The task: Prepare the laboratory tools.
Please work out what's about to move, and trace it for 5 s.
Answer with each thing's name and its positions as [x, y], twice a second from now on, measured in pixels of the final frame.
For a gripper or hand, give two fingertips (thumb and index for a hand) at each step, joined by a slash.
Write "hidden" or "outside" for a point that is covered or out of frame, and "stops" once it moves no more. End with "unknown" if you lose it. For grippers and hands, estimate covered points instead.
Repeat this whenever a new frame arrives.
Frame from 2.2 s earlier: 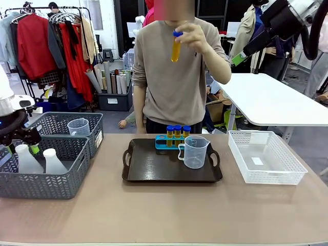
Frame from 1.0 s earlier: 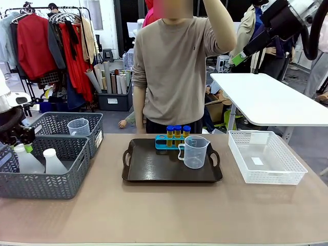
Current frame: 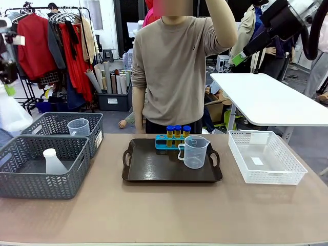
white plastic conical flask: [11, 110] [6, 97] [4, 94] [14, 89] [45, 79] [75, 69] [95, 65] [98, 67] [131, 96] [147, 115] [153, 126]
blue-capped test tube of amber liquid: hidden hidden [168, 37] [162, 82] [162, 103] [162, 124] [162, 136] stops
hand on the left: [145, 136]/[141, 142] [145, 136]/[141, 142] [144, 137]/[141, 143] [143, 137]/[140, 143] [141, 138]/[138, 144] [139, 138]/[136, 144] [138, 138]/[135, 144] [139, 137]/[136, 143] outside outside outside
hand on the right: outside outside outside [168, 71]/[162, 66] [174, 87]/[168, 82] [179, 103]/[173, 98] [188, 119]/[186, 116] [201, 133]/[209, 136] outside outside outside
robot's left gripper: [12, 97]/[1, 96] [2, 72]/outside [3, 75]/outside [6, 70]/outside [43, 61]/[33, 58] [80, 50]/[72, 47] [97, 51]/[90, 48] [100, 54]/[93, 50] [138, 85]/[132, 81] [152, 109]/[148, 105] [157, 115]/[153, 111]

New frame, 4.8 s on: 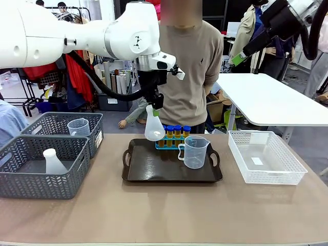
white plastic conical flask: [154, 125] [153, 127] [154, 145] [155, 151] stops
robot's left gripper: [157, 115]/[153, 111] [156, 117]/[152, 113] [158, 136]/[155, 131] [160, 142]/[156, 138] [161, 146]/[157, 142] [162, 144]/[156, 136] [163, 136]/[155, 126] [162, 131]/[153, 121] [163, 131]/[154, 121] [163, 131]/[154, 121] [152, 111]/[142, 101]

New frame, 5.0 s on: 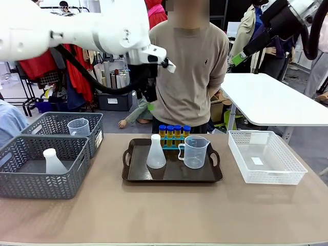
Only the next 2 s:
robot's left gripper: [152, 111]/[142, 101] [134, 84]/[123, 75] [117, 58]/[105, 52] [105, 47]/[93, 42] [105, 48]/[93, 43]

